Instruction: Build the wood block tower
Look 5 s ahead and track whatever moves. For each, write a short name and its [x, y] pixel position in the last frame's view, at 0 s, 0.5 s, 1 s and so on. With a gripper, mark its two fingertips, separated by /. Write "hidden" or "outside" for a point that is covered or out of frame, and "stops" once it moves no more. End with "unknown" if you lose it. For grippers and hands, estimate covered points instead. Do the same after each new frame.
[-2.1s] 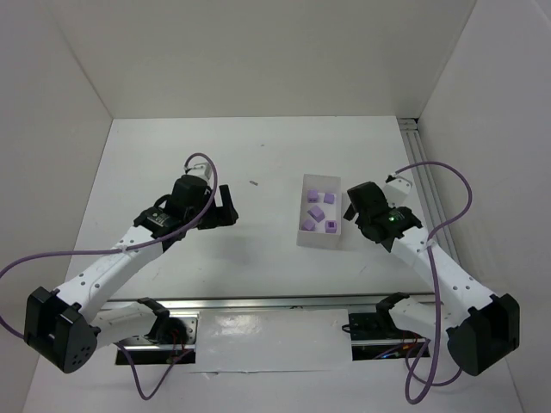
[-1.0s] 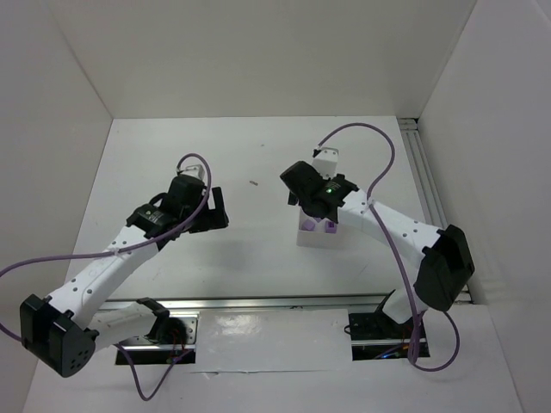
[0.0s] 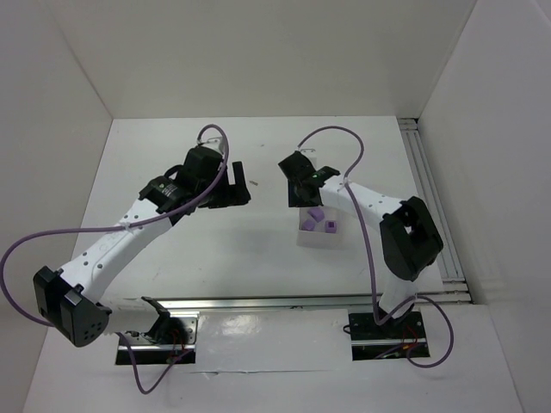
white perforated plastic bin: [319, 211] [318, 208] [308, 180] [301, 160] [289, 179] [281, 181] [273, 177] [266, 169] [242, 167] [282, 135] [338, 126]
wide purple block: [316, 213] [313, 211] [304, 195] hidden hidden hidden hidden hidden [289, 166] stops
purple cube: [331, 226] [327, 222] [314, 206] hidden hidden hidden [300, 194] stops
purple block: [308, 225] [307, 222] [306, 205] hidden hidden hidden hidden [307, 178] hidden [307, 178] [307, 178]
robot's left gripper: [222, 199]/[250, 196] [214, 200]/[242, 196] [202, 200]/[230, 194] [202, 200]/[230, 194] [202, 200]/[229, 194] [200, 199]/[228, 194] [197, 199]/[225, 194] [197, 200]/[225, 195] [194, 201]/[222, 196] [184, 197]/[213, 191] [185, 197]/[214, 191]
robot's right gripper: [296, 203]/[306, 202] [295, 204]/[295, 204] [293, 170]/[293, 170] [297, 148]/[297, 148] [290, 166]/[290, 166] [282, 164]/[282, 164] [275, 161]/[275, 161] [271, 150]/[271, 150] [245, 150]/[245, 150] [275, 110]/[275, 110] [328, 129]/[328, 129]

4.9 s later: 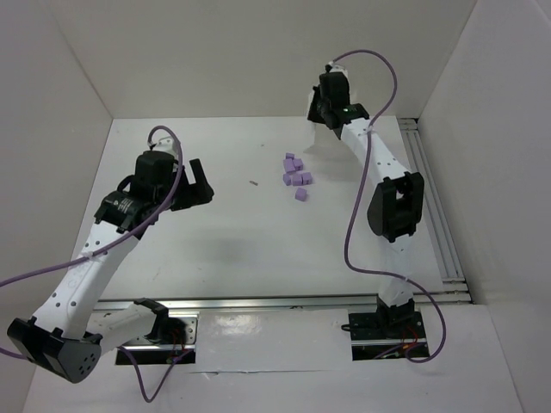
white perforated plastic bin: [328, 120] [375, 147] [380, 153] stops
wide purple block: [289, 166] [289, 166] [289, 166] [289, 166] [289, 166] [289, 166] [289, 167] [275, 180] [267, 214] [262, 223] [262, 224]
robot's left gripper: [183, 197]/[212, 191] [189, 198]/[218, 193] [195, 200]/[223, 195] [190, 198]/[218, 194] [187, 198]/[216, 194] [185, 199]/[214, 195] [185, 201]/[214, 198] [185, 201]/[213, 197] [192, 204]/[219, 200] stops
robot's right gripper: [313, 113]/[313, 113] [355, 142]/[360, 143] [328, 121]/[352, 122] [295, 181]/[312, 182] [288, 172]/[306, 174] [281, 165]/[294, 165] [282, 168]/[293, 168] [269, 180]/[277, 180] [259, 219]/[266, 217] [253, 225]/[269, 221] [255, 223]/[266, 220]

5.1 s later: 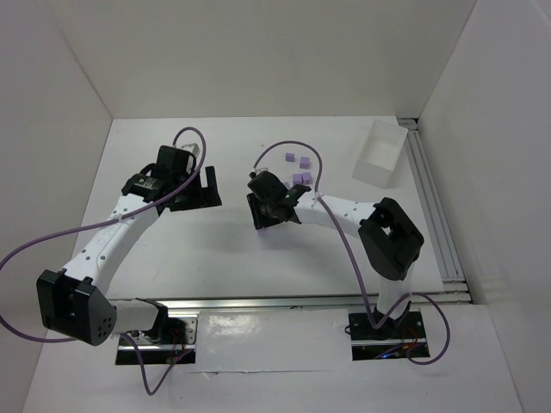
wide purple block: [262, 225] hidden [260, 224] [254, 226] hidden hidden hidden hidden hidden hidden [265, 212]
robot's left gripper: [193, 206]/[220, 202] [191, 205]/[219, 201] [188, 205]/[216, 201] [184, 204]/[212, 199] [170, 204]/[197, 194] [170, 208]/[198, 198] stops
robot's right gripper: [255, 225]/[265, 222] [265, 229]/[273, 225] [266, 230]/[268, 229] [253, 227]/[264, 222] [244, 233]/[259, 222] [251, 230]/[259, 223] [249, 229]/[259, 220] [246, 223]/[258, 212] [244, 223]/[255, 213] [247, 220]/[254, 214] [255, 209]/[261, 208]

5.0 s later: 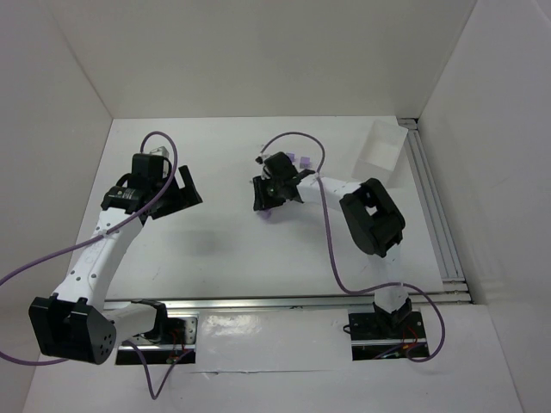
wide purple block: [265, 212] [271, 216] [274, 216] [274, 216] [273, 217] [270, 216] [266, 215] [268, 213] [268, 212] [271, 208] [275, 205]
robot's right gripper: [255, 209]/[261, 208] [259, 211]/[267, 213] [265, 201]/[282, 203] [261, 217]/[283, 209] [264, 216]/[280, 208] [267, 216]/[276, 212] [267, 208]/[275, 208] [262, 208]/[282, 206] [262, 213]/[274, 210] [268, 207]/[279, 205] [272, 199]/[287, 199]

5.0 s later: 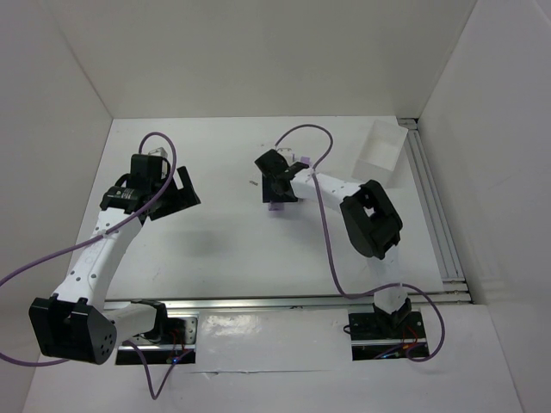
purple cube: hidden [300, 194] [301, 195] [303, 197] hidden hidden hidden hidden [275, 199] stops
robot's right gripper: [272, 199]/[287, 199] [295, 178]/[314, 182] [298, 190]/[311, 193] [302, 198]/[310, 199] [287, 191]/[295, 191] [273, 199]/[282, 199] [273, 202]/[281, 201] [271, 202]/[281, 202] [265, 202]/[289, 200] [291, 170]/[305, 170] [294, 163]/[313, 164]

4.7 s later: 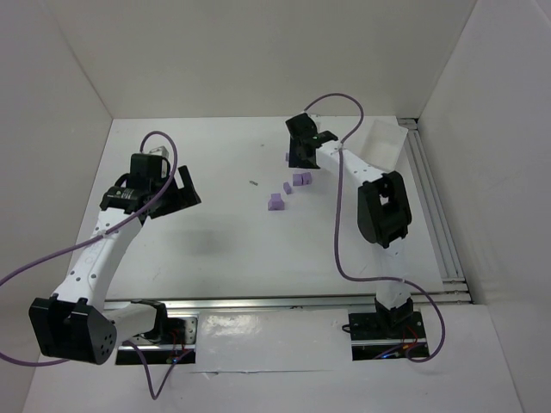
robot's right gripper: [296, 165]/[310, 166] [296, 161]/[313, 162] [299, 161]/[308, 162] [295, 154]/[303, 155] [278, 188]/[287, 187] [274, 191]/[283, 190] [273, 192]/[282, 191] [272, 194]/[281, 193] stops

